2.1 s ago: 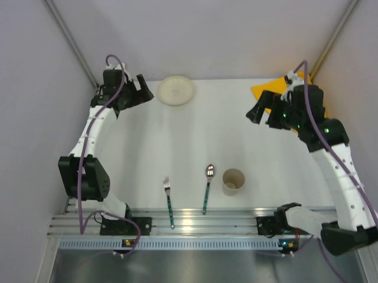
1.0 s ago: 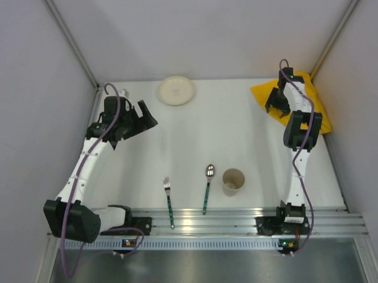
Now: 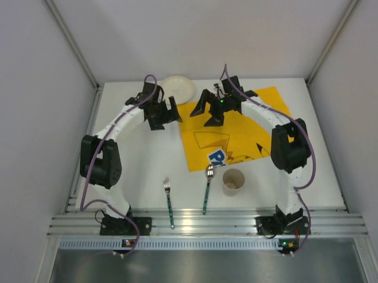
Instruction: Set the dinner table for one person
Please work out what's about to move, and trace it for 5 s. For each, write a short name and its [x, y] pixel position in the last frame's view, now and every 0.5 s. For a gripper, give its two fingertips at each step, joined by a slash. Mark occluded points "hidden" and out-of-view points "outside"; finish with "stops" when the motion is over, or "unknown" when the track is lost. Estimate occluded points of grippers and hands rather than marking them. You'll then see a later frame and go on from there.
yellow placemat: [237, 129] [234, 132] [234, 132] [234, 132] [225, 134] [210, 138] stops
green-handled fork: [169, 202] [169, 202] [169, 202] [169, 202] [169, 202] [169, 202] [169, 202] [169, 202] [176, 179] [175, 159] [163, 141]
robot's left gripper: [165, 128]/[182, 121] [182, 144]/[200, 140] [173, 149]/[190, 147] [183, 151]/[183, 151] [157, 153]/[157, 153] [144, 155]/[162, 150] [155, 184]/[169, 181] [162, 205]/[174, 203] [176, 197]/[177, 197] [165, 153]/[166, 153] [162, 142]/[163, 142]
robot's right gripper: [192, 116]/[205, 125] [237, 120]/[250, 131] [242, 133]/[257, 143] [245, 140]/[261, 150] [245, 144]/[261, 154] [245, 146]/[260, 156] [244, 154]/[260, 163] [241, 164]/[257, 172] [239, 170]/[257, 175] [241, 170]/[259, 175] [243, 163]/[261, 168]

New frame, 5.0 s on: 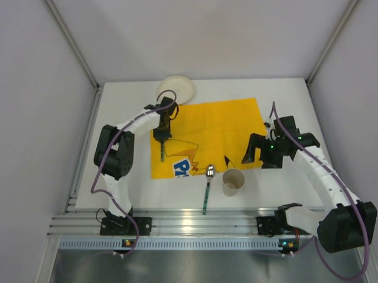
beige cup: [233, 182] [233, 182] [233, 182] [232, 179] [239, 148] [250, 106] [244, 106] stops
robot's left gripper: [161, 141]/[162, 141] [149, 143]/[168, 141] [148, 135]/[167, 132] [147, 136]/[167, 133] [144, 138]/[164, 136] [146, 139]/[166, 137] [141, 149]/[162, 147] [143, 150]/[163, 148] [147, 146]/[167, 144] [146, 143]/[166, 142] [136, 155]/[157, 153]
robot's right gripper: [243, 162]/[262, 166] [229, 149]/[247, 150] [238, 162]/[257, 163] [243, 177]/[245, 177] [242, 139]/[242, 139] [262, 101]/[262, 101] [252, 104]/[253, 104] [243, 103]/[259, 108] [229, 128]/[249, 128] [215, 173]/[230, 174] [199, 188]/[211, 187]

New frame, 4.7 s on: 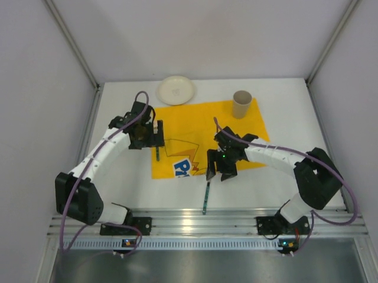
green-handled spoon: [208, 188] [204, 189] [211, 189] [237, 162] [250, 143] [253, 142] stops
cream plate: [176, 90] [176, 90] [176, 90] [176, 90] [176, 90] [176, 90] [176, 90] [176, 90] [178, 90] [179, 94] [198, 122]
robot's left gripper: [142, 148]/[162, 146] [134, 158]/[155, 155] [132, 160]/[153, 156] [136, 159]/[156, 155] [138, 155]/[159, 152] [148, 135]/[168, 132] [152, 105]/[168, 100] [155, 103]/[169, 95] [162, 101]/[165, 99] [162, 99]/[162, 99] [175, 118]/[175, 118]
robot's right gripper: [207, 179]/[220, 179] [199, 191]/[206, 190] [211, 190]/[212, 190] [243, 157]/[243, 157] [251, 143]/[251, 143] [243, 142]/[259, 140] [250, 144]/[271, 145] [253, 155]/[274, 157] [251, 156]/[271, 157] [247, 155]/[268, 156] [243, 158]/[262, 158]

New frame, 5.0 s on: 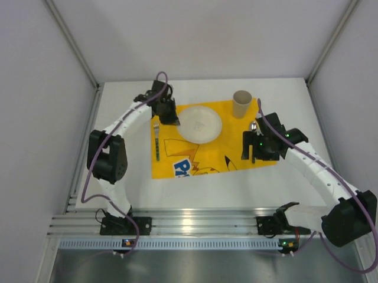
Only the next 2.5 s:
cream plate: [199, 124] [211, 152] [209, 142] stops
robot's left gripper: [179, 124]/[179, 124] [193, 143]/[193, 143] [178, 140]/[194, 139] [172, 126]/[193, 124] [157, 139]/[179, 141] [146, 136]/[169, 138]
robot's right gripper: [243, 158]/[263, 159] [246, 161]/[266, 161] [246, 162]/[266, 163] [240, 149]/[259, 147] [253, 150]/[271, 154] [249, 150]/[265, 154]

